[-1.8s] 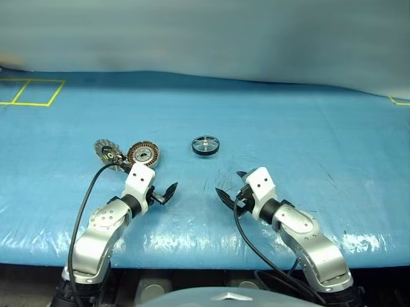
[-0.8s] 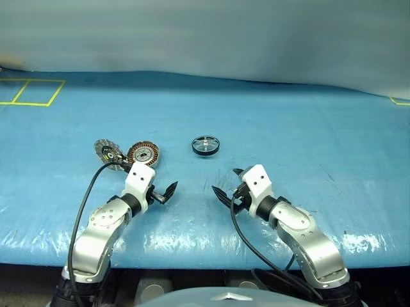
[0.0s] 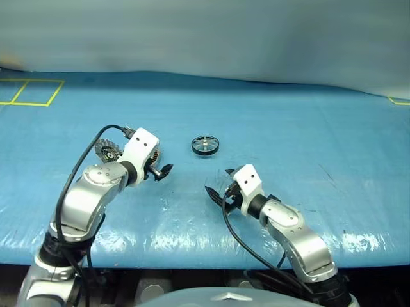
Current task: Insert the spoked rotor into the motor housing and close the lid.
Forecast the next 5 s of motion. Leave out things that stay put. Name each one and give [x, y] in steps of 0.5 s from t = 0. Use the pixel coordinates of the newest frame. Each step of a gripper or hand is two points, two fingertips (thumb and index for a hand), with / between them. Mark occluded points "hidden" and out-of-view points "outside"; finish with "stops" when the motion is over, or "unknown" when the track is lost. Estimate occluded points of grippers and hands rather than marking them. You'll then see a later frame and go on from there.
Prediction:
motor housing with copper coils: [143, 155] [142, 155] [141, 154] [143, 154] [143, 154] [145, 155] [147, 157] [157, 167] [174, 178] [179, 182] [182, 185]
round silver motor lid: [109, 154] hidden hidden hidden hidden hidden hidden [126, 152] [153, 153] [167, 150] [180, 150]
left gripper: [143, 151]/[173, 164] [140, 147]/[155, 169] [138, 144]/[146, 171] [139, 144]/[153, 168] [139, 144]/[155, 168] [140, 145]/[154, 169] [145, 146]/[152, 172] [159, 154]/[156, 184] [179, 165]/[168, 195] [187, 169]/[170, 196] [192, 172]/[173, 199]
right gripper: [205, 186]/[225, 169] [201, 188]/[220, 170] [198, 189]/[217, 170] [198, 190]/[216, 171] [198, 190]/[217, 172] [198, 190]/[217, 172] [199, 189]/[217, 172] [199, 190]/[219, 173] [202, 192]/[223, 177] [205, 192]/[226, 177] [207, 192]/[229, 177]

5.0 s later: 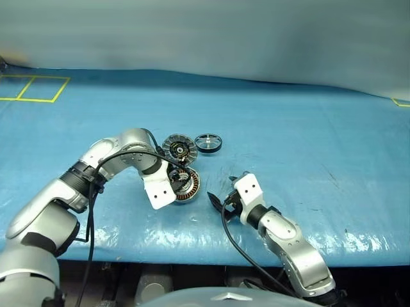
motor housing with copper coils: [182, 185] [187, 186] [192, 188] stops
round silver motor lid: [180, 150] [186, 151] [192, 152] stops
small ring washer: [247, 174] [246, 173] [245, 173] [245, 173] [245, 173] [245, 173] [246, 178] [240, 187] [213, 187] [190, 187] [191, 188]
left gripper: [192, 172]/[173, 199] [197, 169]/[176, 200] [202, 166]/[179, 201] [179, 154]/[188, 181] [169, 161]/[193, 180] [177, 173]/[200, 193] [180, 175]/[204, 195] [179, 177]/[203, 196] [174, 184]/[198, 203] [170, 191]/[193, 209] [167, 193]/[191, 211]
right gripper: [207, 192]/[229, 177] [208, 191]/[231, 177] [209, 189]/[232, 176] [216, 185]/[240, 172] [226, 178]/[251, 168] [234, 171]/[255, 168] [240, 178]/[251, 176] [239, 187]/[243, 186] [212, 187]/[215, 186] [188, 188]/[192, 185] [189, 190]/[192, 187]

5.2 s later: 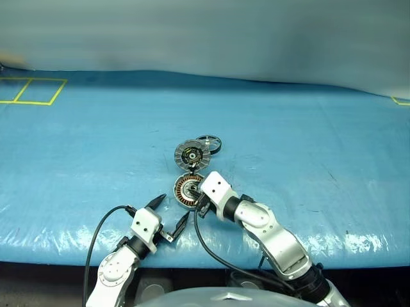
spoked rotor with black rim: [208, 145] [208, 145] [208, 145] [208, 145] [208, 145] [208, 145] [208, 145] [208, 145] [210, 144] [222, 146] [237, 169]
left gripper: [166, 194]/[190, 212] [166, 194]/[190, 211] [167, 193]/[190, 210] [171, 196]/[186, 207] [177, 200]/[179, 201] stops
right gripper: [190, 191]/[193, 188] [189, 191]/[193, 188] [188, 191]/[195, 185] [187, 196]/[200, 179] [188, 186]/[191, 184] [231, 158]/[234, 156] [227, 150]/[232, 144] [211, 149]/[217, 139] [213, 148]/[215, 145] [222, 150]/[225, 148] [237, 173]/[240, 170]

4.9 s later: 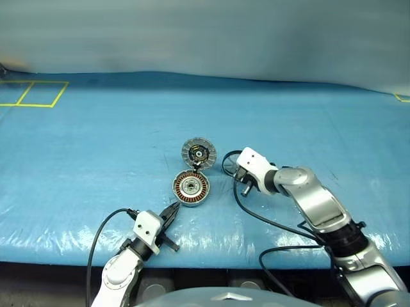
spoked rotor with black rim: [236, 164] [243, 191] [239, 183] [238, 181] [238, 181] [239, 181] [239, 181] [233, 184] [198, 182] [193, 182] [193, 184]
right gripper: [236, 168]/[238, 165] [243, 194]/[245, 190] [242, 207]/[248, 182] [237, 186]/[245, 172] [236, 183]/[242, 174] [237, 183]/[240, 178] [238, 183]/[240, 179] [232, 188]/[234, 183] [198, 185]/[200, 180] [193, 184]/[195, 179] [194, 185]/[196, 181]

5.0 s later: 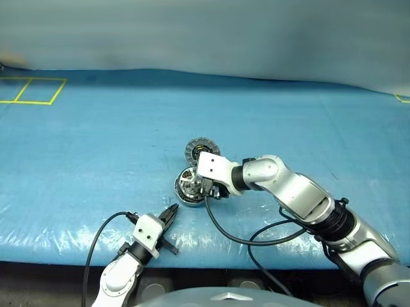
round silver motor lid: [202, 153] [201, 153] [202, 153] [202, 153] [202, 152] [202, 152] [200, 152] [194, 166] [188, 182] stops
left gripper: [176, 203]/[179, 205] [177, 202]/[179, 204] [177, 202]/[179, 204] [177, 202]/[180, 204] [179, 201]/[182, 203] [182, 199]/[185, 202] [173, 202]/[175, 204] [164, 203]/[167, 204] [164, 202]/[167, 204] [166, 202]/[168, 203] [167, 201]/[171, 202]
right gripper: [194, 185]/[196, 181] [191, 183]/[193, 180] [192, 185]/[195, 182] [194, 184]/[197, 181] [207, 165]/[209, 162] [223, 144]/[226, 141] [211, 140]/[212, 138] [193, 155]/[195, 153] [186, 174]/[187, 172] [195, 173]/[197, 170] [191, 179]/[204, 167]

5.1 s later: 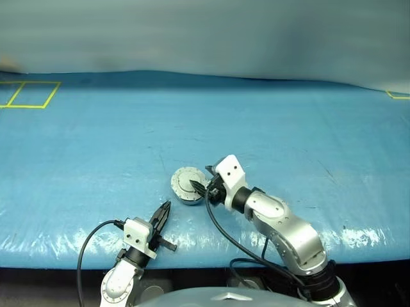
left gripper: [168, 201]/[171, 202] [168, 201]/[171, 203] [168, 201]/[171, 203] [168, 201]/[171, 203] [168, 202]/[172, 203] [168, 202]/[172, 203] [167, 190]/[170, 192] [169, 173]/[172, 175] [176, 172]/[179, 174] stops
right gripper: [190, 180]/[205, 167] [175, 188]/[193, 170] [176, 186]/[192, 170] [177, 186]/[193, 170] [178, 187]/[193, 170] [180, 187]/[194, 170] [180, 187]/[195, 170] [180, 186]/[195, 170] [183, 187]/[195, 174] [187, 189]/[194, 182] [192, 191]/[194, 189]
human hand: outside outside outside outside outside [368, 283]/[366, 275] [299, 204]/[298, 199] [240, 171]/[239, 166] outside outside outside

